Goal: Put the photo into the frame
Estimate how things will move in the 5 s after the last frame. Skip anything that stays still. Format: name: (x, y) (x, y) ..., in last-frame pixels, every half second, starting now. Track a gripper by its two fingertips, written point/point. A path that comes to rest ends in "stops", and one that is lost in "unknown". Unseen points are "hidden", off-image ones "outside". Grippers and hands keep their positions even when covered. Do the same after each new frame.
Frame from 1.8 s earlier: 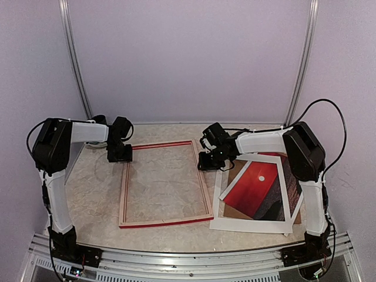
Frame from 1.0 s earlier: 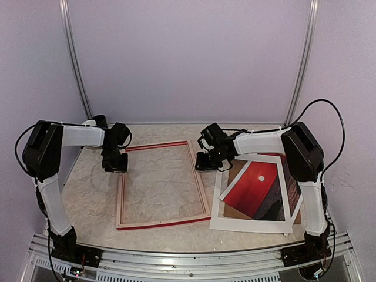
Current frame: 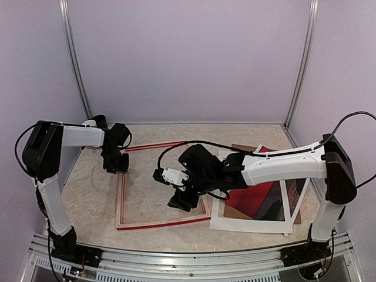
robot's left gripper: (116, 172)/(125, 172) (117, 178)/(126, 178) (113, 185)/(122, 186) (115, 192)/(124, 193) (113, 194)/(121, 194) (110, 204)/(119, 204) (110, 216)/(119, 216) (111, 216)/(119, 216) (114, 215)/(121, 214) (110, 206)/(117, 205) (112, 199)/(119, 198)
robot's right gripper: (169, 205)/(175, 187) (156, 226)/(158, 208) (153, 226)/(155, 209) (152, 225)/(155, 208) (151, 224)/(155, 207) (150, 223)/(154, 206) (151, 223)/(155, 206) (155, 228)/(157, 213) (157, 228)/(158, 218) stops

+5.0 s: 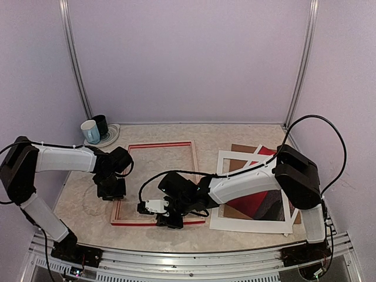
robot's left gripper: (112, 199)/(119, 198) (113, 193)/(120, 192) (117, 177)/(124, 176) (120, 167)/(127, 166) (118, 154)/(125, 151) (117, 138)/(130, 134) (114, 146)/(130, 141) (116, 159)/(127, 156) (119, 168)/(126, 166) (123, 170)/(129, 168) (123, 174)/(130, 173)
robot's right gripper: (158, 225)/(158, 221) (158, 225)/(158, 221) (158, 225)/(158, 222) (158, 223)/(158, 220) (160, 224)/(161, 216) (159, 168)/(175, 150) (194, 135)/(214, 132) (197, 132)/(210, 131) (193, 139)/(204, 138) (191, 146)/(202, 145) (193, 147)/(203, 146)

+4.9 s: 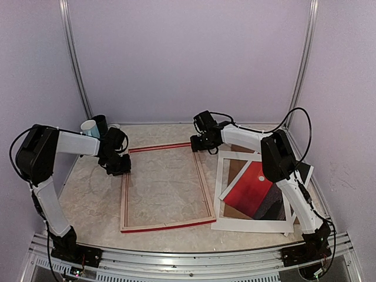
robot's right gripper: (193, 147)/(203, 146) (193, 147)/(203, 146) (194, 148)/(203, 147) (196, 153)/(206, 151) (194, 160)/(206, 158) (197, 158)/(209, 156) (197, 158)/(209, 156) (197, 165)/(209, 163) (198, 174)/(211, 171) (198, 185)/(212, 182) (202, 192)/(216, 189)

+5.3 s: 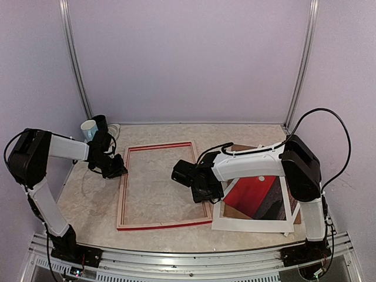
red and light wood picture frame: (162, 182) (162, 182) (162, 182) (161, 180) (161, 173) (161, 167) stops
robot's left gripper: (122, 174)/(125, 172) (122, 174)/(125, 172) (122, 174)/(125, 172) (121, 173)/(124, 171) (118, 160)/(121, 159) (124, 159)/(127, 158) (123, 155)/(129, 154) (123, 132)/(133, 129) (130, 138)/(139, 136) (130, 137)/(138, 134) (123, 145)/(131, 144)
robot's right gripper: (203, 197)/(217, 194) (206, 208)/(220, 205) (207, 215)/(222, 212) (207, 213)/(224, 208) (230, 179)/(253, 177) (240, 175)/(262, 174) (245, 174)/(267, 173) (241, 175)/(264, 174) (243, 172)/(266, 173) (238, 173)/(259, 174) (230, 175)/(249, 175)

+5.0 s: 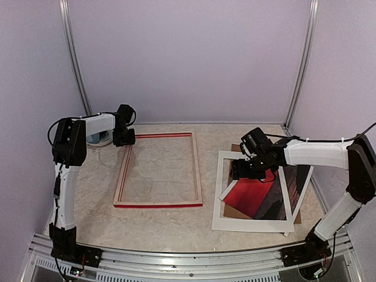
red and light wood picture frame: (160, 167) (159, 168) (160, 170) (162, 176) (164, 189) stops
robot's left gripper: (123, 145)/(131, 144) (122, 145)/(128, 145) (125, 146)/(128, 146) (127, 156)/(129, 156) (127, 163)/(132, 163) (129, 146)/(134, 146) (128, 156)/(132, 156) (128, 156)/(131, 156) (128, 158)/(133, 158) (127, 157)/(133, 157) (122, 157)/(130, 157)
robot's right gripper: (230, 175)/(249, 175) (223, 177)/(241, 176) (220, 175)/(238, 174) (210, 172)/(228, 171) (202, 174)/(218, 173) (199, 179)/(215, 177) stops

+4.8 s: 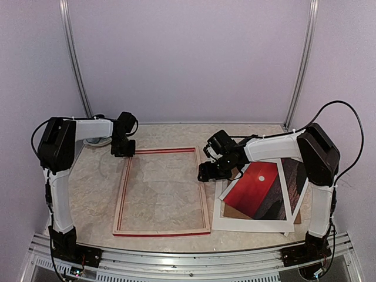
robot's left gripper: (123, 156)/(130, 156) (122, 159)/(130, 160) (124, 160)/(130, 160) (124, 156)/(130, 156) (125, 153)/(131, 153) (121, 162)/(128, 162) (123, 165)/(129, 165) (122, 168)/(128, 168) (123, 167)/(129, 167) (125, 162)/(131, 162) (125, 164)/(130, 164)
robot's right gripper: (199, 179)/(214, 177) (198, 179)/(214, 177) (198, 179)/(214, 177) (198, 179)/(214, 177) (198, 179)/(214, 177) (197, 177)/(212, 175) (180, 188)/(192, 177) (155, 234)/(156, 216) (154, 241)/(154, 226) (155, 235)/(155, 231) (155, 233)/(155, 230)

